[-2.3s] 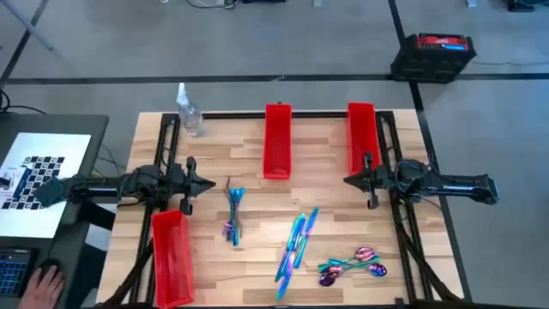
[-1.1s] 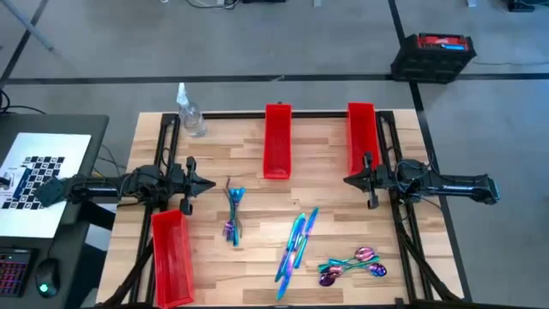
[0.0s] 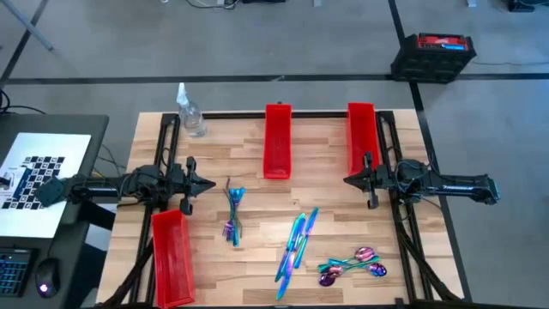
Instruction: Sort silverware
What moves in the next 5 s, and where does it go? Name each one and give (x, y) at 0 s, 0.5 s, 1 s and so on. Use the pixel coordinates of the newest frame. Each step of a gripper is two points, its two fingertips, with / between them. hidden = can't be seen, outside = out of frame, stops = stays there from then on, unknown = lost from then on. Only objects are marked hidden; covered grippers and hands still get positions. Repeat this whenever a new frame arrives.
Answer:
right gripper: (343, 179)/(343, 180) (343, 178)/(343, 179) (348, 170)/(348, 171) (337, 164)/(337, 165) (316, 181)/(317, 184) (314, 215)/(319, 224) (337, 245)/(341, 267) (345, 256)/(347, 277) (346, 256)/(347, 279) stops

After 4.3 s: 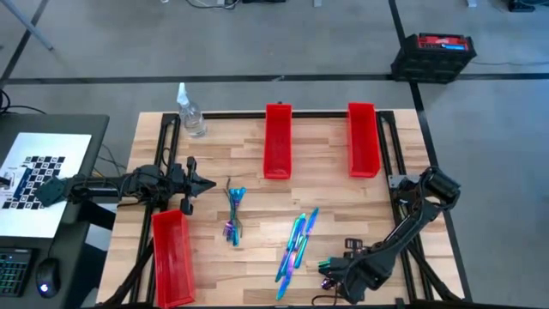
iridescent spoon: (350, 276) (350, 276) (350, 277) (350, 277) (350, 278) (353, 275) (353, 254) (346, 209) (354, 161) (360, 145) (356, 146)
iridescent spoon: hidden hidden hidden hidden (350, 276) (350, 274) (344, 260) (348, 245) (353, 239) stops
iridescent spoon: (358, 267) (357, 267) (356, 268) (356, 269) (355, 271) (361, 272) (365, 260) (367, 252) stops
iridescent spoon: (347, 257) (350, 254) (352, 252) (353, 250) stops
iridescent spoon: (348, 259) (350, 256) (353, 254) (354, 252) stops
right gripper: (347, 257)/(347, 281) (347, 259)/(347, 281) (348, 261)/(348, 281) (349, 265)/(349, 281) (350, 270)/(350, 280) (352, 272)/(351, 277) (352, 252)/(349, 257) (348, 210)/(344, 214) (357, 164)/(352, 166) (363, 149)/(356, 151) (361, 151)/(349, 154)

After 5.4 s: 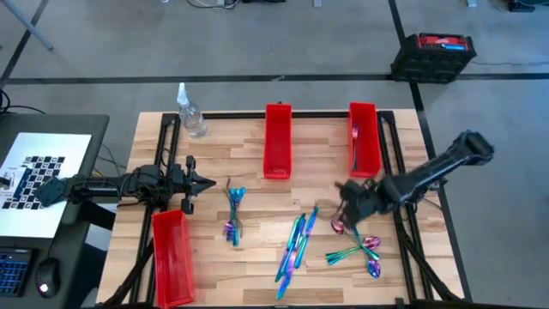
iridescent spoon: (353, 239) (353, 239) (354, 239) (354, 236) (351, 186) (363, 139) stops
right gripper: (349, 191)/(335, 185) (355, 230)/(345, 237) (355, 236)/(350, 240) (354, 233)/(351, 236) (353, 183)/(350, 185) (366, 137)/(361, 137) (367, 137)/(358, 138) (368, 156)/(357, 156) (368, 187)/(355, 188) (365, 228)/(353, 231) (364, 235)/(357, 239)

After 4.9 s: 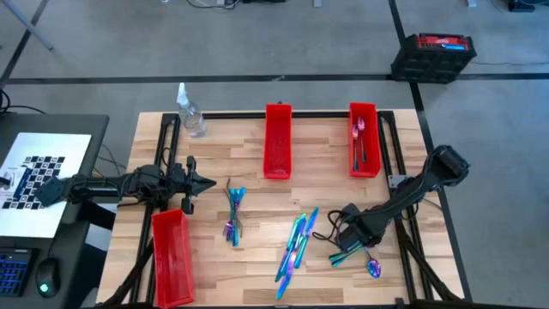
iridescent spoon: (367, 251) (368, 247) (365, 206) (362, 164) (360, 131) (361, 134) (361, 137) stops
iridescent spoon: (357, 246) (357, 246) (357, 246) (357, 246) (357, 246) (357, 246) (357, 246) (357, 246) (357, 246) (357, 247) (355, 232)
iridescent spoon: (358, 249) (358, 249) (358, 249) (358, 249) (358, 249) (358, 249) (358, 249) (358, 249) (358, 249) (358, 249) (355, 234)
right gripper: (365, 235)/(356, 239) (364, 234)/(360, 237) (363, 195)/(359, 197) (362, 156)/(358, 157) (360, 129)/(357, 132) (352, 154)/(354, 164) (344, 179)/(352, 195) (346, 212)/(352, 232) (354, 237)/(356, 254) (355, 244)/(357, 254) (353, 231)/(353, 236)

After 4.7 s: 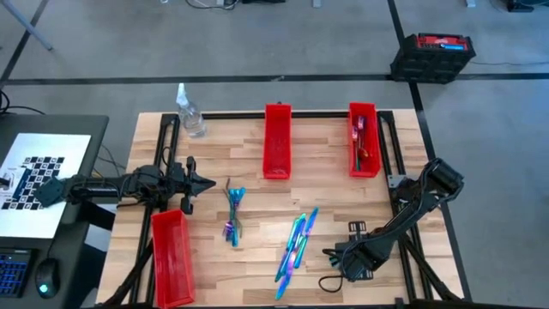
iridescent spoon: (357, 247) (353, 222) (350, 197) (364, 140) (365, 138) (365, 141) stops
iridescent spoon: (358, 249) (354, 224) (350, 198) (364, 141) (365, 139) (365, 142) stops
left gripper: (216, 182)/(216, 184) (216, 182)/(216, 184) (216, 182)/(216, 184) (216, 182)/(216, 184) (216, 182)/(216, 184) (216, 182)/(216, 184) (216, 182)/(216, 184) (217, 182)/(217, 184) (217, 182)/(217, 184) (216, 184)/(216, 186) (234, 195)/(234, 197)
right gripper: (354, 246)/(356, 252) (352, 221)/(351, 226) (350, 195)/(347, 199) (365, 138)/(361, 140) (366, 138)/(362, 140) (367, 137)/(359, 141) (355, 152)/(347, 161) (323, 191)/(322, 210) (303, 224)/(305, 241) (308, 238)/(310, 244) (319, 241)/(320, 246)

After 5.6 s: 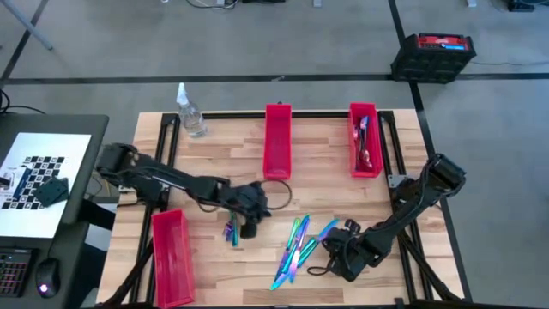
iridescent knife: (317, 243) (317, 243) (317, 243) (317, 243) (317, 243) (317, 243) (316, 243) (312, 241) (308, 239) stops
iridescent knife: (287, 250) (287, 250) (287, 250) (283, 248) (275, 244) (270, 241) stops
iridescent knife: (298, 248) (298, 248) (298, 248) (294, 247) (283, 242) (276, 240) stops
iridescent knife: (292, 264) (292, 264) (292, 264) (288, 264) (276, 260) (272, 254) stops
left gripper: (271, 213)/(270, 216) (284, 227)/(282, 233) (298, 240)/(294, 249) (295, 242)/(290, 250) (286, 238)/(282, 245) (281, 232)/(282, 239) (280, 230)/(286, 238) (281, 232)/(290, 241) (281, 232)/(288, 240) (279, 232)/(285, 238) (277, 232)/(281, 235)
right gripper: (333, 244)/(334, 247) (334, 243)/(334, 246) (334, 241)/(335, 245) (335, 241)/(335, 245) (335, 241)/(335, 245) (333, 241)/(334, 244) (327, 239)/(329, 242) (318, 236)/(320, 239) (312, 233)/(314, 237) stops

